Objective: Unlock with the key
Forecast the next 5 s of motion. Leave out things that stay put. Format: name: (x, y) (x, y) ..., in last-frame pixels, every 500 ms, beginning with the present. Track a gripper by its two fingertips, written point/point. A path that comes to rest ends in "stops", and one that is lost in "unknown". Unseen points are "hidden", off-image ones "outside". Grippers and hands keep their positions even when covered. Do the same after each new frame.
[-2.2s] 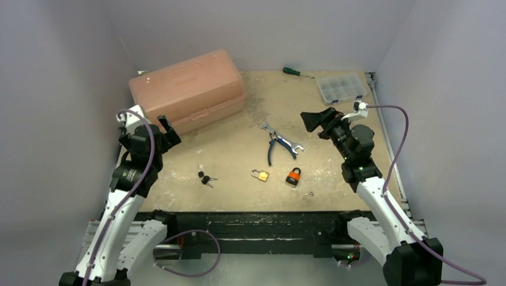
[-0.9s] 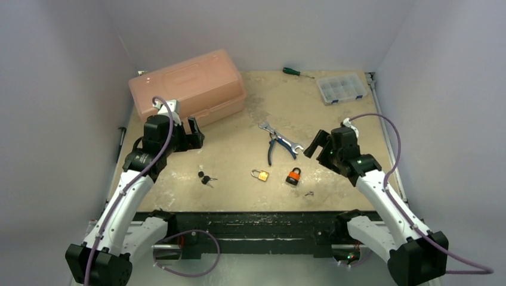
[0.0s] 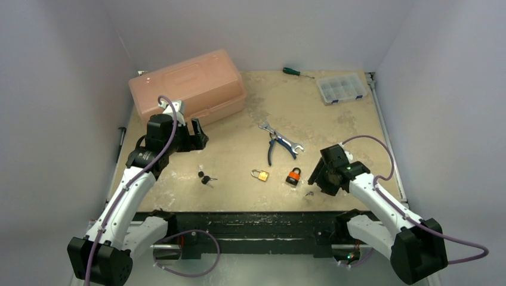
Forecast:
small silver key: (309, 194) (309, 194) (309, 193) (309, 192) (305, 178) (298, 159) (292, 146) (290, 139) stops
robot's left gripper: (188, 139)/(207, 138) (187, 139)/(206, 138) (186, 139)/(205, 137) (186, 139)/(204, 137) (189, 137)/(207, 137) (213, 141)/(228, 143) (241, 139)/(253, 141) (272, 142)/(282, 146) (282, 134)/(289, 136) (285, 136)/(289, 138) (286, 136)/(289, 138)
robot's right gripper: (310, 182)/(322, 189) (310, 187)/(318, 191) (310, 190)/(314, 192) (311, 190)/(311, 190) (309, 179)/(309, 179) (303, 157)/(303, 157) (296, 145)/(296, 145) (295, 138)/(295, 138) stops

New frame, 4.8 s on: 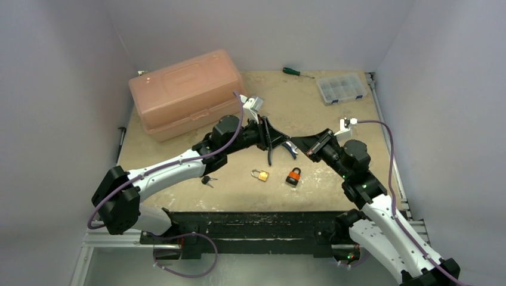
small silver key: (289, 138) (290, 138) (291, 139) (291, 139) (290, 139) (281, 140) (273, 140) (271, 141) (273, 142) stops
robot's left gripper: (286, 136)/(289, 138) (286, 136)/(289, 137) (285, 136)/(289, 137) (287, 139)/(290, 140) (291, 138)/(291, 138) (279, 141)/(279, 141) (270, 139)/(270, 139) (266, 140)/(266, 140) (269, 143)/(269, 143) (272, 145)/(272, 145) (273, 146)/(273, 146)
robot's right gripper: (293, 138)/(293, 138) (293, 138)/(293, 138) (295, 138)/(295, 138) (295, 138)/(295, 138) (296, 139)/(296, 139) (293, 139)/(305, 142) (287, 146)/(297, 138) (283, 144)/(285, 137) (280, 144)/(282, 137) stops

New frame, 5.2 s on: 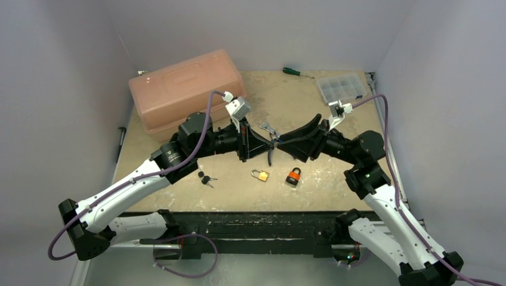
small silver key: (276, 144) (276, 144) (277, 145) (277, 146) (277, 151) (277, 155) (279, 152) (295, 151) (301, 151) (302, 154) (302, 157)
robot's left gripper: (274, 146)/(274, 146) (274, 147)/(274, 147) (274, 146)/(274, 146) (275, 147)/(275, 147) (274, 150)/(274, 150) (275, 152)/(275, 152) (271, 144)/(277, 151) (253, 141)/(268, 152) (246, 157)/(254, 174) (261, 164)/(258, 182) (266, 166)/(260, 182)
robot's right gripper: (280, 144)/(281, 137) (280, 146)/(281, 139) (279, 148)/(280, 141) (280, 145)/(280, 144) (279, 149)/(279, 149) (280, 155)/(280, 155) (282, 156)/(282, 156) (301, 150)/(301, 150) (306, 150)/(306, 150) (307, 155)/(307, 155) (308, 158)/(308, 158)

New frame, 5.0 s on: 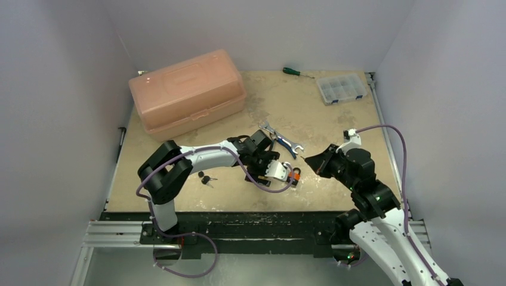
small silver key: (302, 157) (302, 158) (302, 159) (303, 160) (305, 159) (304, 156) (299, 153) (292, 152) (283, 156) (279, 159) (275, 157)
brass padlock: (260, 175) hidden hidden hidden hidden hidden hidden (265, 161) (264, 164) (263, 160) (263, 158)
robot's left gripper: (266, 165)/(261, 181) (266, 168)/(261, 182) (267, 169)/(262, 181) (266, 173)/(263, 179) (266, 173)/(264, 180) (263, 160)/(261, 168) (266, 153)/(265, 161) (271, 155)/(271, 164) (269, 161)/(269, 170) (268, 156)/(269, 165) (267, 153)/(269, 161)
robot's right gripper: (308, 158)/(308, 158) (307, 159)/(307, 159) (307, 159)/(307, 159) (308, 161)/(308, 161) (312, 159)/(312, 159) (311, 157)/(311, 157) (303, 153)/(303, 153) (298, 151)/(298, 151) (288, 155)/(288, 155) (284, 159)/(284, 159) (280, 157)/(280, 157)

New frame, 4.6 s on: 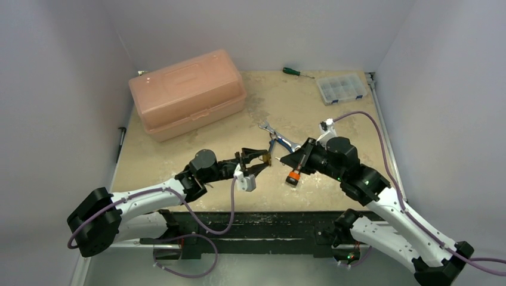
small silver key: (278, 159) (274, 156) (274, 156) (274, 156) (273, 157) (271, 159) (271, 161) (270, 162) stops
robot's right gripper: (283, 158)/(283, 158) (279, 156)/(279, 156) (277, 156)/(277, 156) (279, 156)/(279, 156) (278, 157)/(278, 157) (277, 158)/(277, 158) (276, 160)/(276, 160) (274, 161)/(274, 161) (273, 162)/(273, 162) stops

